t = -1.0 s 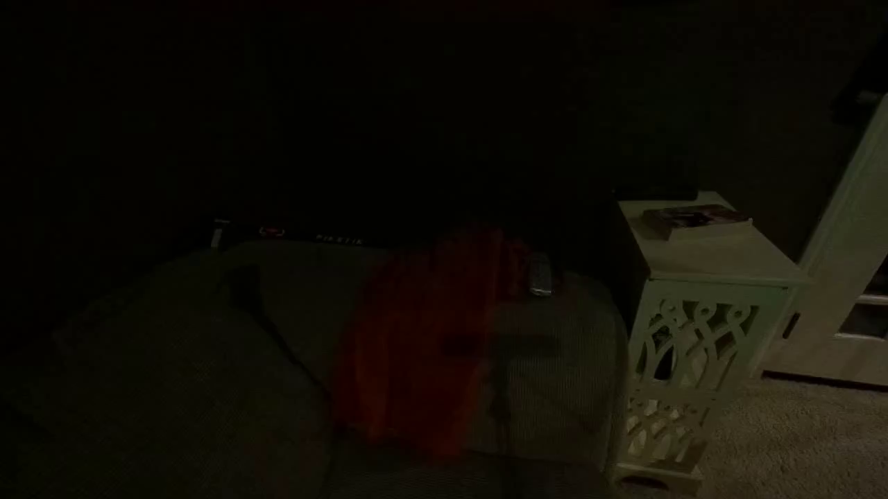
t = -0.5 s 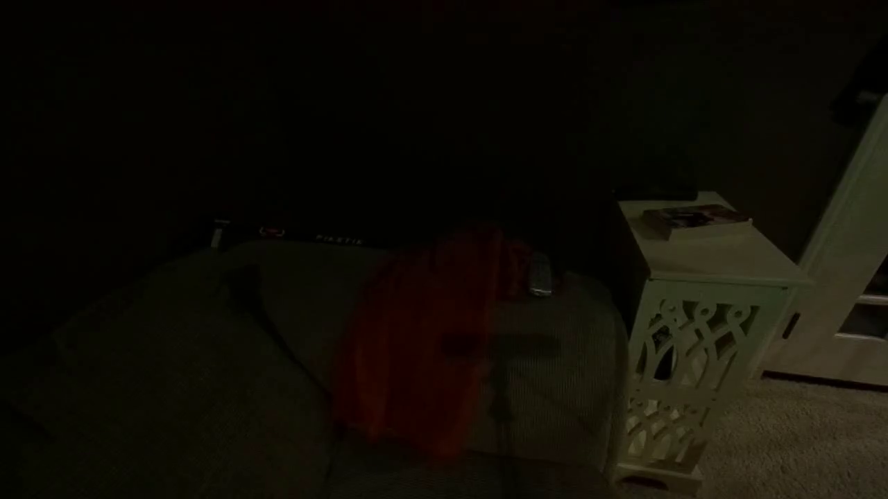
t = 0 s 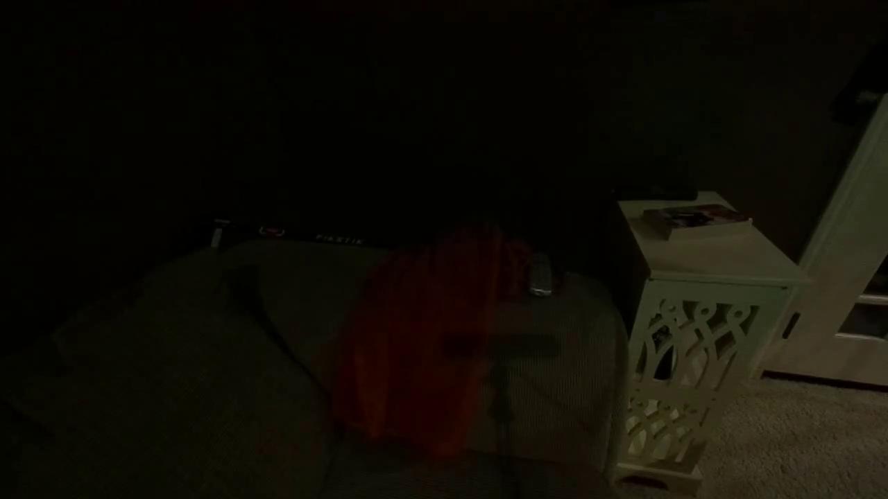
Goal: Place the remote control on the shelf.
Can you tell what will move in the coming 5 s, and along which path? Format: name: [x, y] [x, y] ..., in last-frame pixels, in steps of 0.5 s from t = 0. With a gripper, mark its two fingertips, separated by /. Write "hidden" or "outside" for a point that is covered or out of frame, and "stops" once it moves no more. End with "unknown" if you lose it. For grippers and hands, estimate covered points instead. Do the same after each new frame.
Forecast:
gripper: [839, 114]/[841, 124] [831, 116]/[832, 124] [718, 162]/[695, 170] [687, 185]/[659, 194] [651, 197]/[607, 202] [605, 241]/[558, 244] [598, 254]/[552, 257] [586, 266]/[542, 266] [573, 272]/[531, 267] [564, 274]/[523, 268] [559, 275]/[520, 269]

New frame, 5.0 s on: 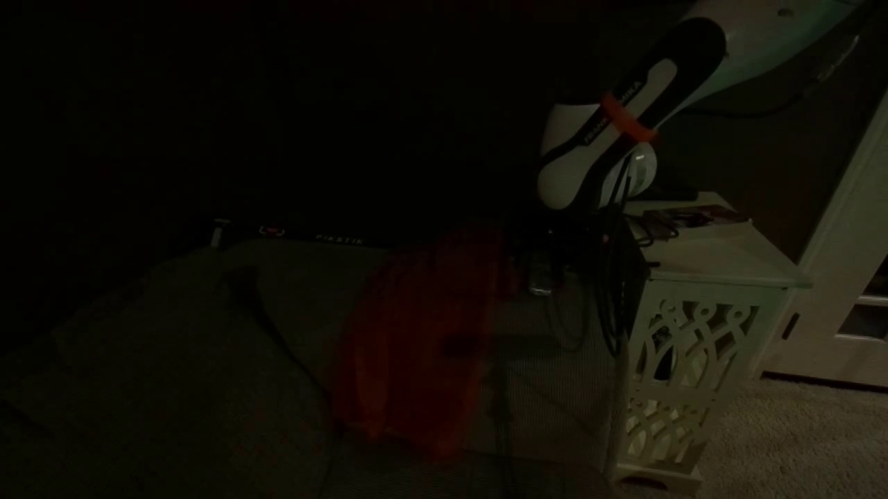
silver remote control: [541, 273] [541, 266] [541, 259] [574, 248] [613, 236] [646, 228] [658, 230] [670, 229] [677, 230] [680, 234] [682, 237]
red cloth: [423, 340] [424, 339] [424, 338] [429, 336] [434, 334] [439, 333] [444, 332] stops
gripper: [559, 275]/[520, 269] [551, 282]/[528, 278] [552, 270]/[529, 266] [591, 232]/[566, 228] [632, 235]/[604, 231] [671, 245]/[643, 238] [686, 248]/[661, 238] [689, 249]/[662, 241] [694, 239]/[665, 234] [691, 243]/[663, 243] [706, 241]/[664, 244]

